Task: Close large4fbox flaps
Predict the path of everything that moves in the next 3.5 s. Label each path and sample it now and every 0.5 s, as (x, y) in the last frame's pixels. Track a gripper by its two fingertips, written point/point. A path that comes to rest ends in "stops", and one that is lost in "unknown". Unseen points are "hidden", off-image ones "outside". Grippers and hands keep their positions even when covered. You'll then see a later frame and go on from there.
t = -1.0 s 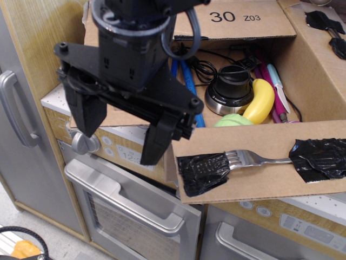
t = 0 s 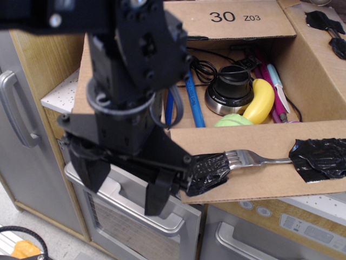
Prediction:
cardboard box flap with taped fork: (263, 161) (263, 161) (263, 161) (263, 153) (262, 133) (262, 104) (261, 87) (259, 76)
black robot gripper: (94, 191)/(152, 215) (109, 230)/(167, 253) (130, 242)/(183, 259) (140, 201)/(192, 229) (139, 155)/(191, 187) (134, 103)/(183, 134) (136, 82)/(180, 109) (139, 73)/(178, 94)

